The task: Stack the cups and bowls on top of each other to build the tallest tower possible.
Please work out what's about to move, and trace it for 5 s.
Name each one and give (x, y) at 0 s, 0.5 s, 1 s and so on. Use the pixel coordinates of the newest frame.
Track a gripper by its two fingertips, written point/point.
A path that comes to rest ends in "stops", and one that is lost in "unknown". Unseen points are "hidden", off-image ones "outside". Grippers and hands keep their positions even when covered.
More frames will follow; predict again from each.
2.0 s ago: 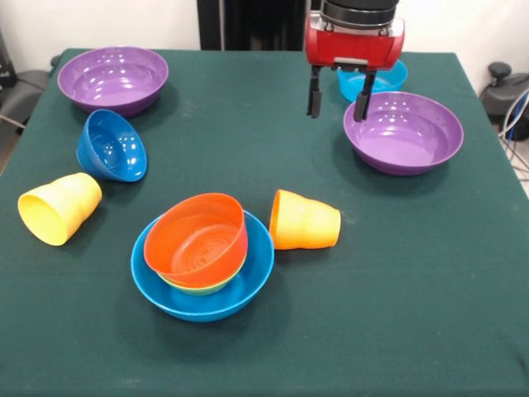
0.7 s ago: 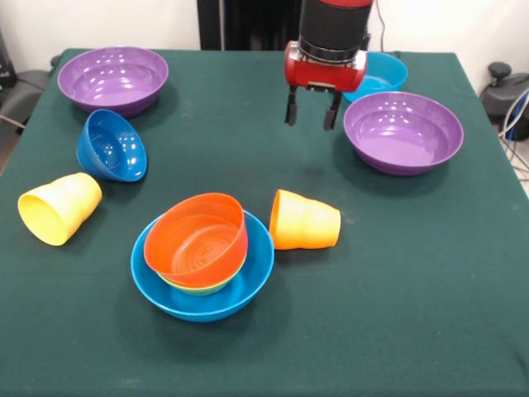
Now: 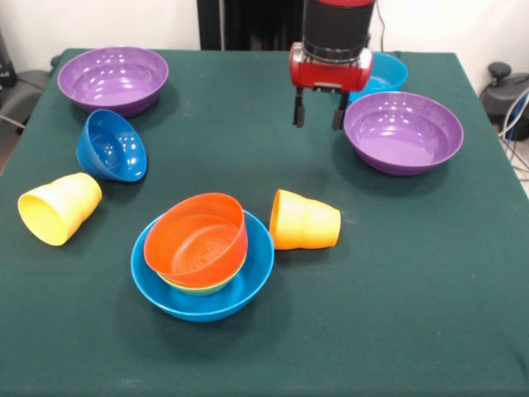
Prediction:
purple bowl: (403, 133) (403, 133) (403, 133) (403, 133) (403, 133) (403, 133) (403, 133) (403, 133) (398, 133) (390, 133) (371, 121)
gripper: (336, 128)/(307, 125) (343, 106)/(312, 103) (360, 81)/(327, 78) (383, 77)/(350, 75) (408, 82)/(376, 81) (409, 109)/(379, 108) (392, 129)/(364, 128) (358, 136)/(330, 134) (345, 135)/(318, 133) (344, 142)/(317, 140) (350, 146)/(324, 144)

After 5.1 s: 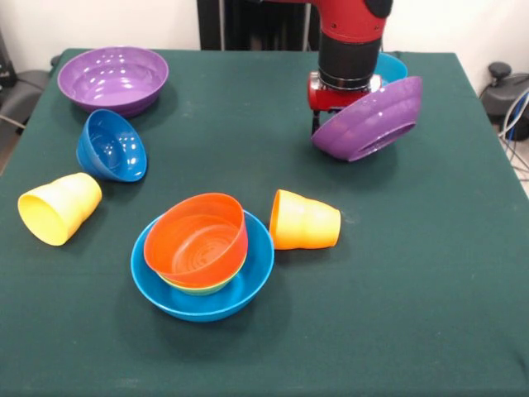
purple bowl: (369, 120) (375, 123) (389, 125) (395, 141) (384, 143) stops
gripper: (350, 146)/(324, 144) (354, 147)/(328, 145) (344, 147)/(342, 147) (340, 136)/(340, 136) (330, 93)/(330, 93) (335, 42)/(335, 42) (327, 34)/(327, 34) (327, 65)/(323, 64) (340, 79)/(309, 77) (343, 95)/(311, 93) (345, 124)/(314, 122)

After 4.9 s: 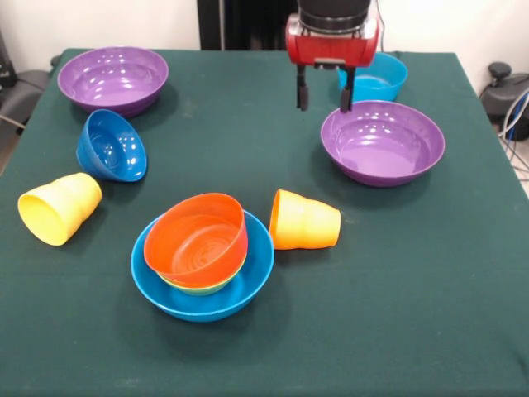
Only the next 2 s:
gripper: (344, 113)/(312, 111) (352, 144)/(321, 143) (353, 153)/(324, 152) (352, 163)/(325, 163) (342, 163)/(335, 163)

